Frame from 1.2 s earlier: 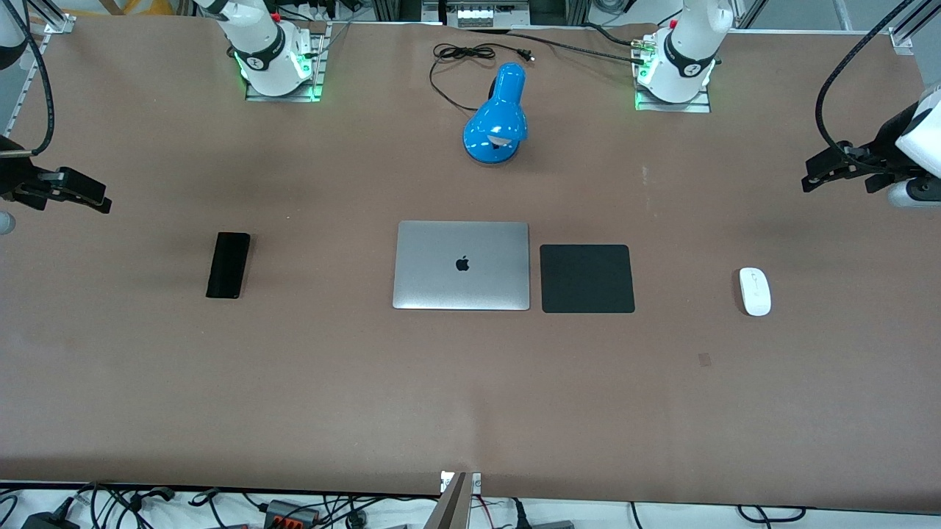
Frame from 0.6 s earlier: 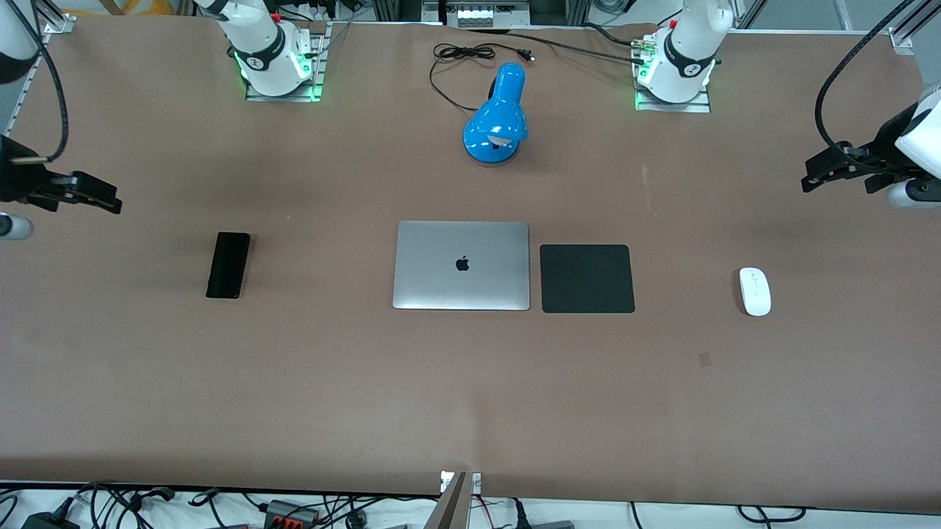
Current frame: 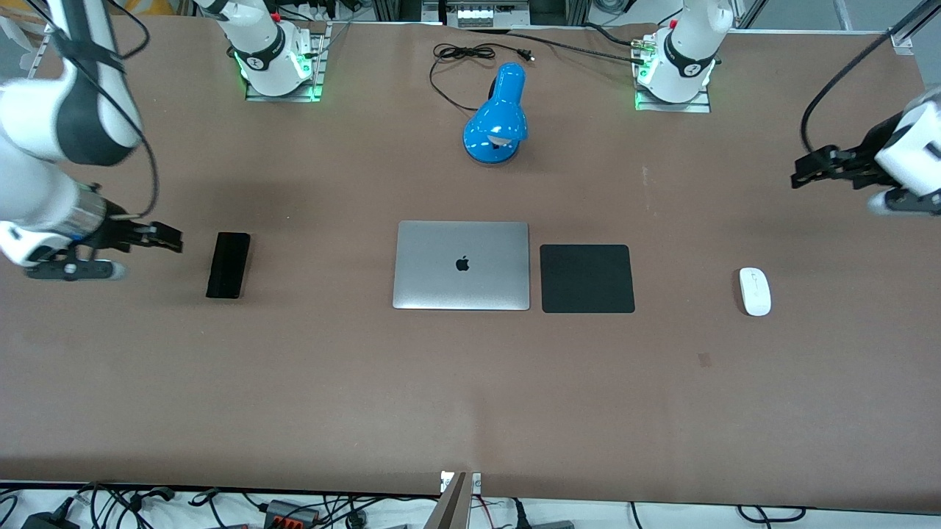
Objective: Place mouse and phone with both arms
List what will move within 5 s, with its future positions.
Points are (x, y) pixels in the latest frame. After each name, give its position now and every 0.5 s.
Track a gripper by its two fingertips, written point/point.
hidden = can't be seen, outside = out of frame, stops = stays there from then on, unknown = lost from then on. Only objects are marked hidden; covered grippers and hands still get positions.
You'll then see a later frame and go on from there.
black phone: (228, 264) (228, 264) (228, 264) (228, 264) (228, 264) (228, 264) (228, 265) (235, 267) (282, 267) (335, 265) (352, 266)
white computer mouse: (754, 291) (754, 291) (754, 291) (754, 291) (756, 291) (763, 290) (766, 285) (726, 280) (656, 270) (615, 266) hidden
robot's left gripper: (793, 183)/(849, 184) (772, 246)/(822, 245) (766, 288)/(810, 287) (739, 291)/(778, 291) (739, 296)/(773, 296) (746, 298)/(772, 298) (765, 288)/(794, 291) (708, 285)/(737, 289) (639, 274)/(668, 273) (598, 275)/(624, 274) (592, 285)/(617, 283)
robot's right gripper: (132, 248)/(179, 248) (185, 257)/(225, 257) (204, 259)/(242, 259) (211, 267)/(248, 262) (210, 268)/(247, 263) (208, 266)/(245, 261) (213, 264)/(247, 259) (217, 267)/(247, 262) (266, 265)/(299, 262) (326, 263)/(357, 260) (345, 260)/(375, 258)

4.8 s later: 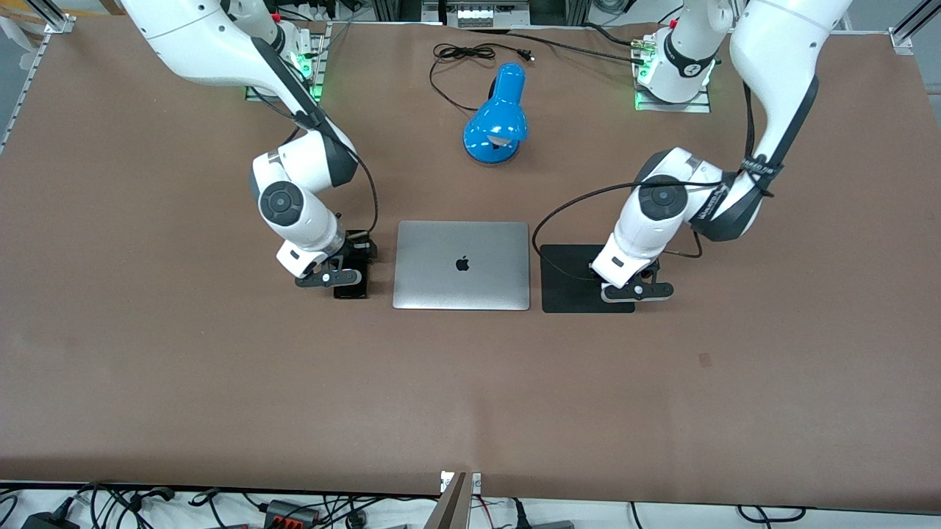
robot's left gripper: (599, 282)/(624, 281) (581, 287)/(606, 285) (575, 287)/(607, 283) (598, 282)/(642, 277) (650, 253)/(702, 250) (767, 220)/(818, 226) (796, 201)/(853, 207) (791, 186)/(848, 191) stops
robot's right gripper: (337, 262)/(367, 259) (346, 260)/(375, 259) (338, 264)/(368, 261) (273, 273)/(315, 274) (151, 268)/(203, 268) (60, 222)/(119, 225) (67, 224)/(125, 227) (55, 206)/(114, 211) stops

